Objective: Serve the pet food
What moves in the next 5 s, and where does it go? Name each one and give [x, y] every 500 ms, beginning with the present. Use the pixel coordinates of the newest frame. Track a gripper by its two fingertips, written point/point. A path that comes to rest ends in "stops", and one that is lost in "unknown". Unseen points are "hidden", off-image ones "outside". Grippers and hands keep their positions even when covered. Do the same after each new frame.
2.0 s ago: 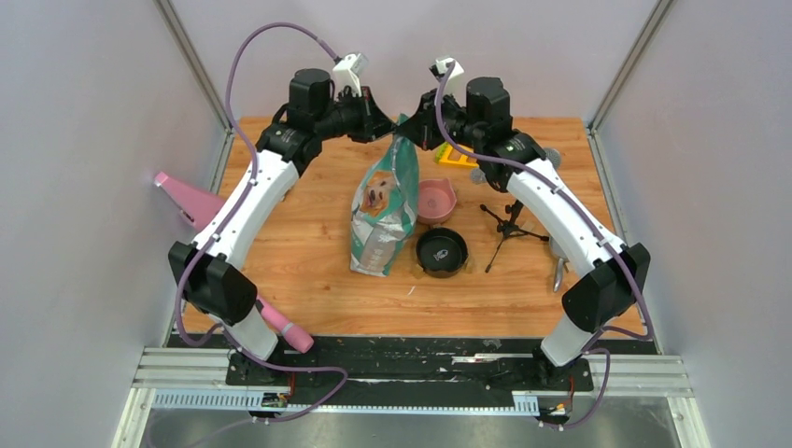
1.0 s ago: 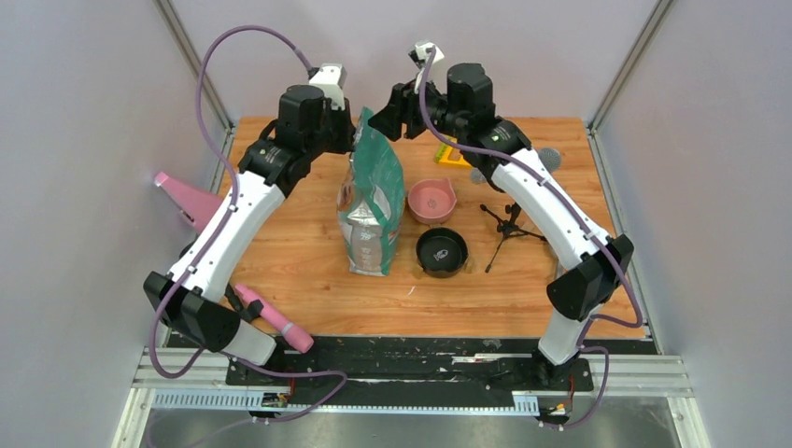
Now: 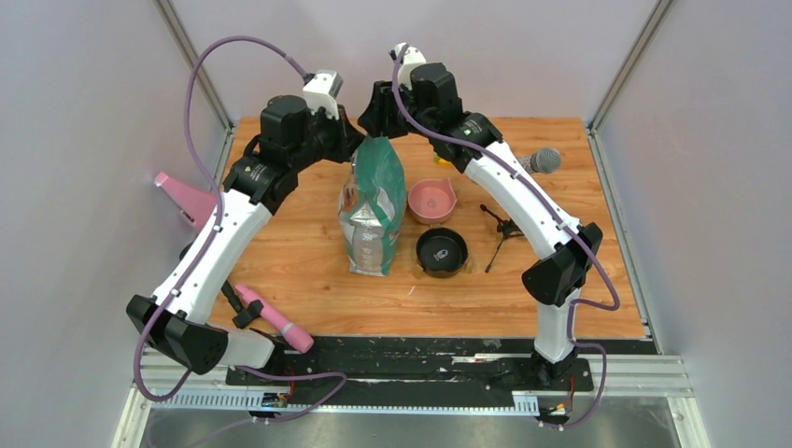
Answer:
robot's left gripper: [366, 138]/[366, 138] [358, 137]/[365, 138] [342, 124]/[363, 120] [363, 125]/[377, 124] [371, 133]/[383, 134] [375, 146]/[387, 150] [368, 157]/[383, 164] [376, 161]/[376, 161] stops
robot's right gripper: [360, 121]/[373, 119] [369, 125]/[370, 125] [374, 131]/[374, 130] [379, 134]/[380, 134] [393, 123]/[394, 124] [391, 123]/[391, 123] [390, 123]/[390, 124] [389, 124]/[389, 125] [375, 125]/[391, 130] [369, 148]/[391, 148] [378, 148]/[399, 149]

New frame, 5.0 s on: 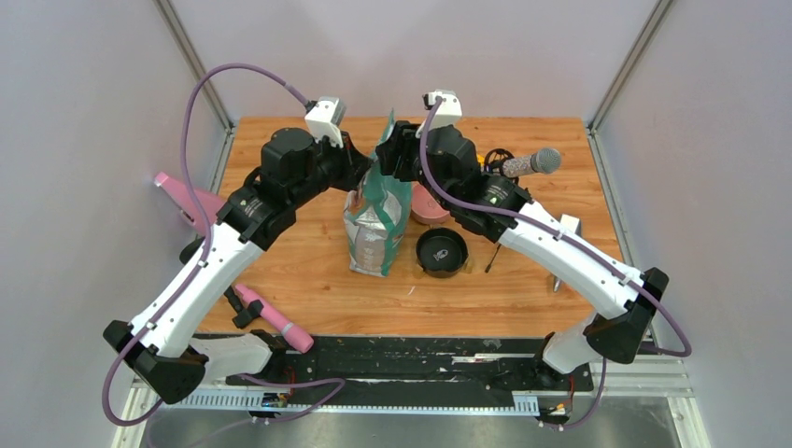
robot's right gripper: [378, 149]/[399, 149] [378, 154]/[395, 154] [381, 153]/[395, 154] [384, 153]/[392, 153] [387, 157]/[396, 158] [401, 135]/[411, 136] [400, 121]/[410, 122] [400, 130]/[409, 131] [400, 132]/[410, 133] [402, 127]/[412, 128] [402, 120]/[411, 121]

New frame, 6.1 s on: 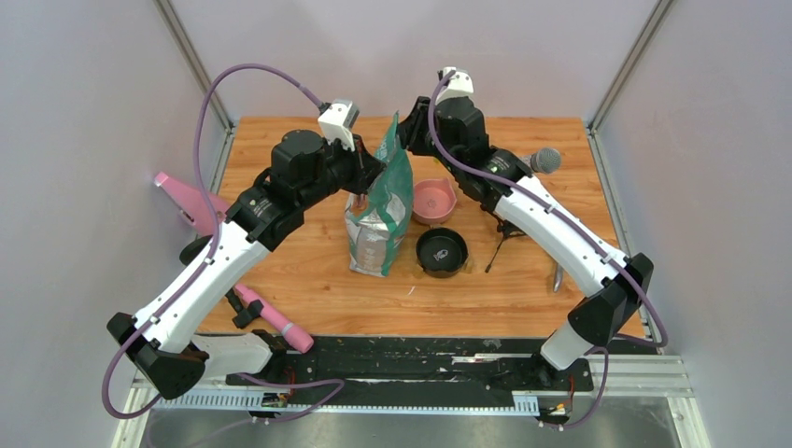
robot's left gripper: [387, 166]/[387, 166] [388, 167]/[388, 167] [388, 167]/[388, 167] [389, 167]/[389, 167] [358, 137]/[391, 143] [366, 126]/[392, 131] [373, 124]/[389, 124] [398, 125]/[398, 125] [400, 125]/[400, 125] [394, 120]/[394, 120] [371, 122]/[400, 129]
robot's right gripper: [399, 127]/[407, 128] [396, 124]/[405, 125] [391, 124]/[400, 126] [387, 124]/[388, 124] [390, 123]/[390, 123] [392, 124]/[393, 124] [390, 126]/[391, 126] [395, 128]/[396, 127] [407, 125]/[408, 125] stops

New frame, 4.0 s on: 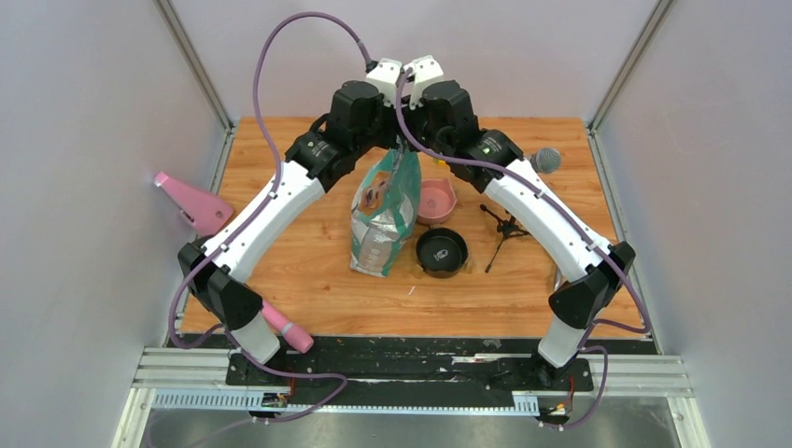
green pet food bag: [385, 205] [383, 205] [382, 205] [382, 205] [382, 205] [382, 205] [380, 205] [374, 207] [362, 207] stops
robot's left gripper: [400, 125]/[400, 125] [394, 120]/[394, 120] [372, 122]/[400, 129] [358, 121]/[397, 126] [361, 117]/[399, 118] [371, 130]/[407, 131] [393, 131]/[393, 131] [378, 133]/[378, 133] [355, 138]/[355, 138] [345, 138]/[345, 138] [344, 140]/[344, 140]
robot's right gripper: [407, 125]/[408, 125] [412, 119]/[413, 119] [408, 122]/[409, 121] [404, 122]/[405, 121] [406, 121]/[407, 121] [407, 121]/[408, 121] [406, 121]/[407, 121] [397, 126]/[398, 125] [358, 132]/[371, 126] [351, 145]/[371, 137] [352, 179]/[363, 172]

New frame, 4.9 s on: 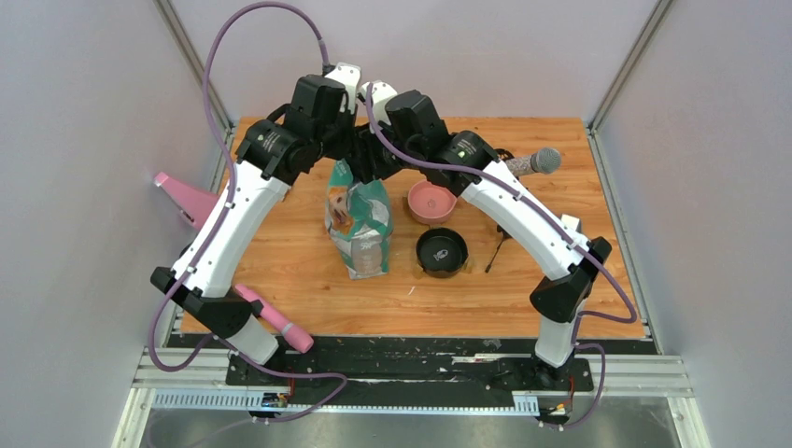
green pet food bag: [359, 212] [359, 212] [367, 210] [369, 196] [366, 176] [366, 172] [367, 170] [369, 172] [371, 175] [366, 178] [364, 177]
robot's left gripper: [345, 140]/[345, 140] [344, 136]/[344, 136] [341, 142]/[341, 142] [337, 141]/[337, 141] [336, 110]/[336, 110] [277, 83]/[313, 88] [314, 114]/[352, 108] [342, 132]/[355, 131] [342, 130]/[342, 130] [328, 135]/[330, 135] [302, 118]/[345, 123]
robot's right gripper: [349, 171]/[365, 163] [384, 162]/[385, 161] [401, 139]/[402, 138] [393, 152]/[394, 151] [382, 132]/[383, 131] [380, 120]/[380, 120] [368, 122]/[369, 122] [369, 122]/[370, 122] [392, 121]/[394, 120] [384, 132]/[388, 129] [364, 138]/[393, 112]

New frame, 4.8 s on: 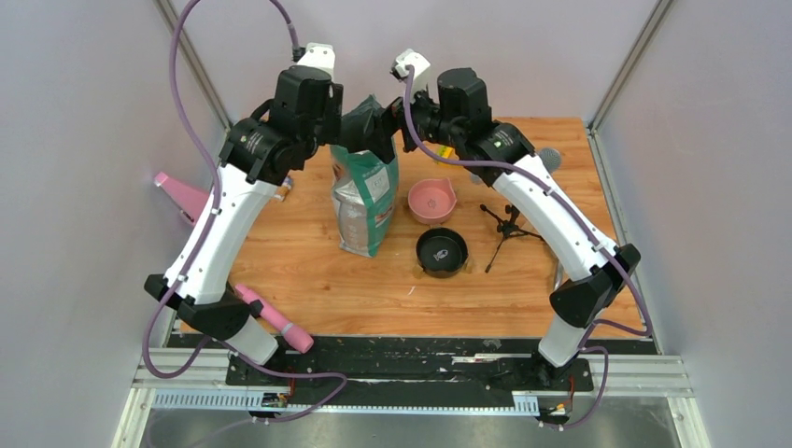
metal scoop: [564, 246] [564, 246] [564, 246] [564, 246] [564, 246] [563, 246] [564, 242] [624, 169] [470, 147] [420, 191] [402, 243]
robot's left gripper: [307, 119]/[331, 122] [292, 117]/[337, 119] [246, 174]/[289, 167] [258, 221]/[294, 207] [266, 221]/[302, 208] [273, 222]/[308, 209] [272, 228]/[306, 214] [270, 226]/[304, 212] [286, 217]/[320, 212] [316, 214]/[344, 221] [362, 236]/[381, 238]
robot's right gripper: [364, 141]/[392, 117] [391, 122]/[427, 94] [567, 68]/[614, 80] [591, 190]/[618, 221] [544, 255]/[564, 282] [542, 259]/[552, 271] [549, 258]/[553, 263] [588, 195]/[593, 200] [484, 158]/[488, 157] [423, 252]/[425, 246] [425, 258]/[425, 251]

